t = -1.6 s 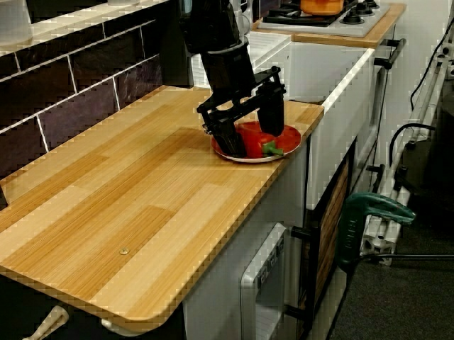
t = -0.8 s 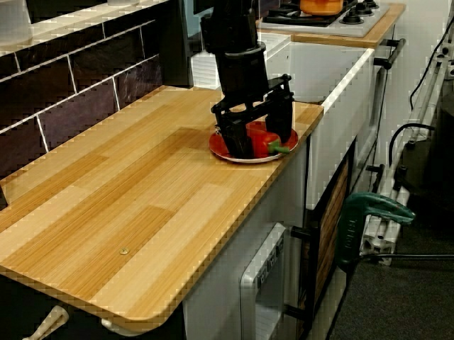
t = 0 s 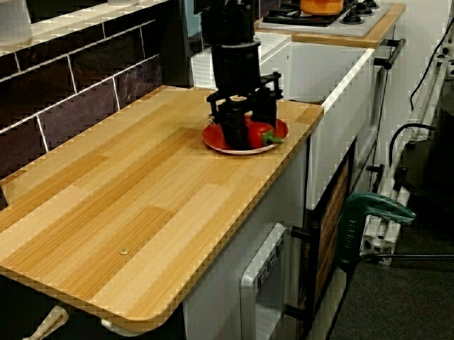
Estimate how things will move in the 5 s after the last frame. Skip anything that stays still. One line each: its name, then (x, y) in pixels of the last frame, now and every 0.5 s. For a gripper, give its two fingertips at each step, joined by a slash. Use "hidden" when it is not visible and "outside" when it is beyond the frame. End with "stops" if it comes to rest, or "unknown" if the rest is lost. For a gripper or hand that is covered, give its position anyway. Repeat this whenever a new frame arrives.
red pepper: (255, 134) (245, 125) (234, 115) (223, 106) (203, 128) (182, 158) (160, 188) (153, 202) (157, 204) stops
red plate: (245, 135) (240, 136) (235, 137) (229, 139) stops
black robot gripper: (239, 148)/(265, 132) (228, 141)/(254, 123) (216, 133)/(242, 114) (204, 125)/(231, 105) (183, 146)/(212, 124) (160, 174)/(192, 150) (136, 202)/(171, 176) (132, 199)/(170, 170) (140, 176)/(180, 141) (151, 130)/(194, 95) (170, 93)/(214, 63)

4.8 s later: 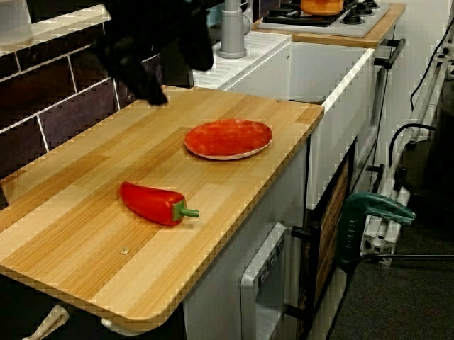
red pepper: (157, 204) (157, 204) (157, 204) (157, 204) (157, 204) (157, 204) (157, 204) (160, 198) (179, 165) (197, 133) (216, 101)
black robot gripper: (158, 102)/(202, 67) (187, 79)/(232, 55) (216, 57)/(261, 44) (220, 68)/(266, 56) (208, 101)/(253, 85) (193, 136)/(237, 115) (169, 177)/(208, 152) (152, 204)/(188, 177) (167, 175)/(200, 151) (182, 146)/(211, 125) (196, 117)/(223, 99)

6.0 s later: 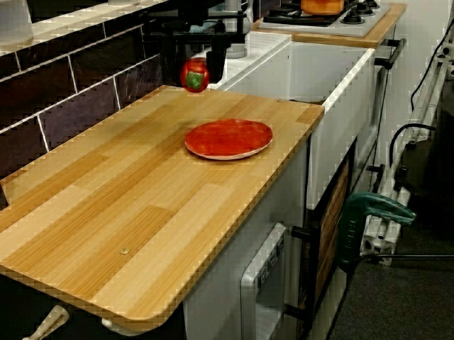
red pepper: (196, 75) (200, 82) (203, 89) (202, 108) (205, 113) (210, 113) (211, 113) (211, 113) (211, 113) (211, 113) (212, 108)
black robot gripper: (175, 84)/(214, 81) (179, 89)/(215, 89) (183, 94)/(217, 97) (183, 102)/(222, 106) (184, 105)/(228, 105) (186, 106)/(233, 101) (199, 103)/(244, 93) (210, 101)/(253, 87) (203, 105)/(245, 93) (195, 108)/(236, 98) (196, 109)/(234, 98)

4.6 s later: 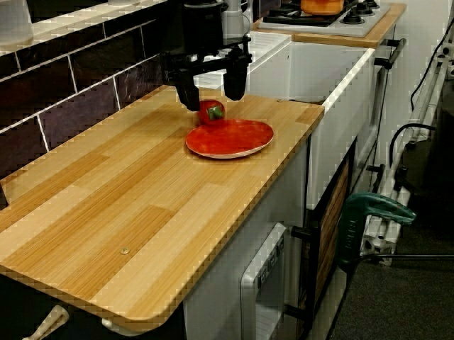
red pepper: (211, 113) (212, 106) (214, 100) (216, 94) (228, 91) (235, 95) (215, 125) (195, 155) (175, 185) (159, 196) (156, 196)
red plate: (230, 138) (225, 140) (221, 141) (216, 143) stops
black robot gripper: (194, 109)/(235, 99) (197, 109)/(234, 98) (200, 109)/(234, 97) (204, 108)/(233, 96) (216, 108)/(246, 94) (223, 114)/(254, 99) (202, 145)/(235, 129) (181, 176)/(216, 159) (160, 206)/(196, 189) (145, 220)/(180, 202) (144, 219)/(183, 192)

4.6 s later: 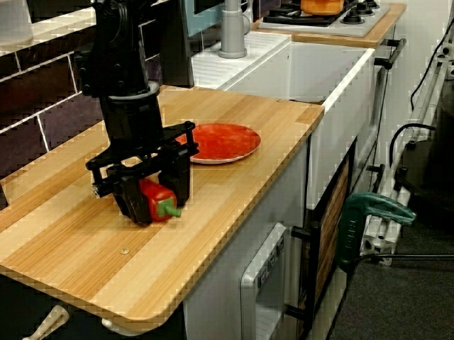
red pepper: (156, 198) (156, 195) (156, 193) (156, 193) (156, 193) (157, 194) (161, 195) (162, 195) (161, 195) (164, 188) (180, 154)
black robot gripper: (142, 222)/(177, 204) (144, 218)/(185, 189) (140, 205)/(187, 172) (127, 182)/(178, 152) (114, 159)/(169, 131) (124, 161)/(182, 141) (135, 182)/(190, 162) (139, 195)/(188, 174) (140, 203)/(181, 181) (144, 202)/(178, 180) (161, 166)/(193, 146)

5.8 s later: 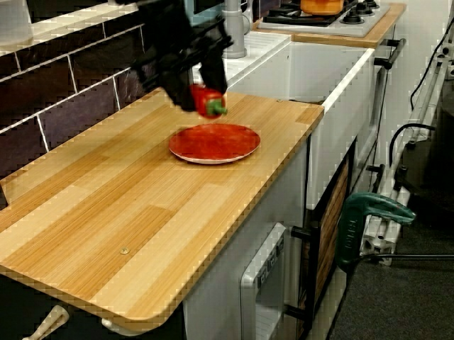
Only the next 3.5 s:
red pepper: (206, 101) (245, 85) (272, 95) (275, 103) (277, 111) (280, 120) stops
black robot gripper: (187, 109)/(217, 92) (227, 92)/(256, 78) (255, 100)/(283, 89) (253, 103)/(284, 90) (251, 107)/(286, 91) (249, 111)/(287, 91) (255, 90)/(294, 72) (264, 63)/(302, 47)

